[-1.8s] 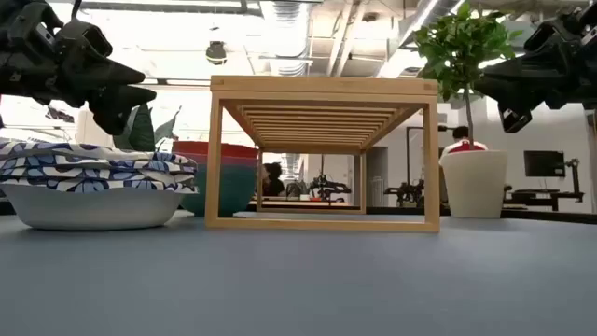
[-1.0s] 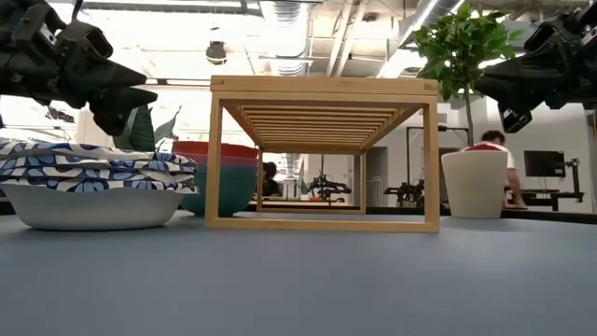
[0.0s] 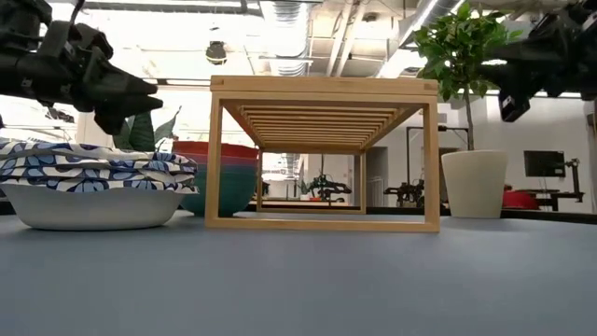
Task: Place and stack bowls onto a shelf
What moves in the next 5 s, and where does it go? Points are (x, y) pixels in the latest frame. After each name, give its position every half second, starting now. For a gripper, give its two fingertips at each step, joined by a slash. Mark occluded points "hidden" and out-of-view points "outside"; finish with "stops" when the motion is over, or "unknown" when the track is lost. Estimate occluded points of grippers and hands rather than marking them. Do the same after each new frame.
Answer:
robot's left gripper: (161, 103)/(156, 92) (163, 106)/(162, 95) (165, 77)/(164, 64) (174, 81)/(178, 70) (197, 86)/(205, 83) (194, 143)/(202, 142) (191, 149)/(199, 147) (194, 149)/(199, 148) (195, 148)/(196, 148) (196, 148)/(196, 148) (201, 128)/(201, 128)
robot's right gripper: (493, 56)/(481, 72) (494, 43)/(481, 61) (494, 44)/(481, 62) (473, 50)/(470, 64) (469, 73)/(472, 83) (468, 76)/(472, 87) (468, 79)/(471, 88) stops

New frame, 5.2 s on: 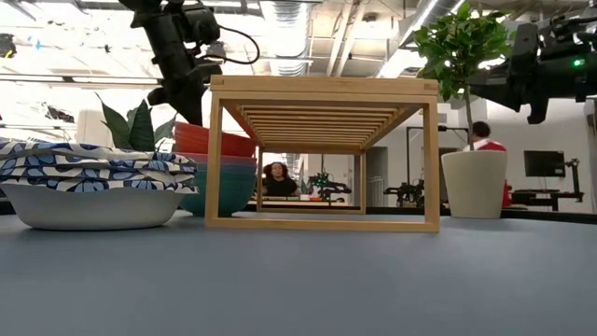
red bowl: (215, 147) (207, 143) (205, 130) (212, 116) (233, 97) hidden hidden hidden hidden hidden hidden
robot's left gripper: (200, 128)/(200, 128) (190, 127)/(190, 127) (194, 109)/(194, 109) (195, 96)/(195, 96) (229, 74)/(229, 74) (261, 93)/(261, 93) (277, 100)/(277, 100) (275, 109)/(275, 109) (277, 104)/(284, 100) (228, 92)/(234, 88) (204, 147)/(211, 145)

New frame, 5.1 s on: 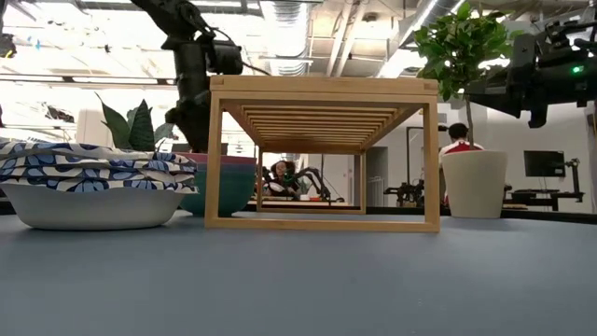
pink bowl: (215, 175) (214, 175) (213, 175) (212, 170) (210, 155) (210, 130) (224, 97) (264, 54) (288, 53) (300, 80) (301, 80)
robot's left gripper: (197, 153)/(204, 151) (192, 158)/(198, 159) (194, 159)/(195, 159) (196, 152)/(197, 152) (199, 137)/(199, 137) (194, 113)/(194, 113) (207, 76)/(207, 76) (244, 50)/(244, 50) (265, 56)/(265, 56) (278, 81)/(278, 81) (278, 82)/(278, 82)

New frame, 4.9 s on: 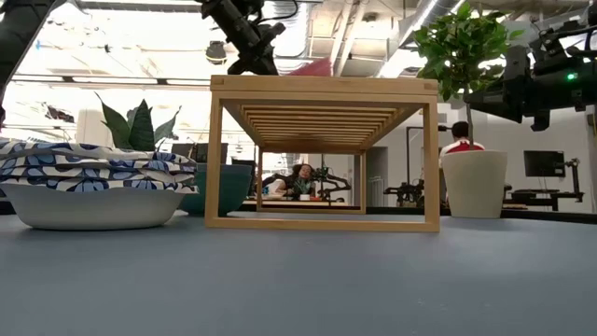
robot's left gripper: (279, 82)/(279, 82) (278, 83)/(278, 83) (279, 82)/(285, 78) (293, 68)/(294, 67) (292, 89)/(292, 89) (285, 86)/(285, 86) (311, 63)/(312, 60) (338, 72)/(339, 72) (337, 90)/(337, 90) (300, 79)/(301, 79) (296, 99)/(297, 99)

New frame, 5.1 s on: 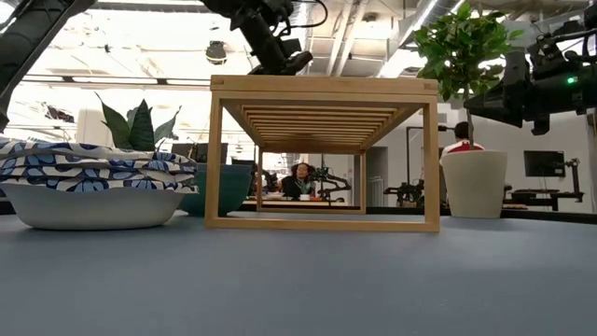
robot's left gripper: (295, 98)/(296, 98) (289, 101)/(290, 101) (275, 92)/(276, 92) (235, 94)/(240, 93) (219, 96)/(226, 92) (209, 117)/(215, 114) (200, 149)/(207, 149) (191, 167)/(199, 168) stops

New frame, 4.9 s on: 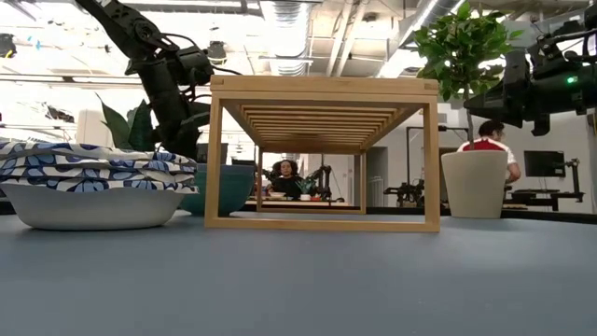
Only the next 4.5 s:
blue bowl: (213, 185) (214, 166) (215, 137) (217, 108) (246, 62) (280, 57) (295, 62) hidden hidden hidden
robot's left gripper: (194, 170)/(194, 170) (203, 147)/(203, 147) (199, 119)/(199, 119) (198, 93)/(198, 93) (225, 47)/(225, 47) (262, 56)/(262, 56) (276, 66)/(276, 66) (278, 71)/(278, 71) (280, 76)/(280, 76) (280, 76)/(282, 74)

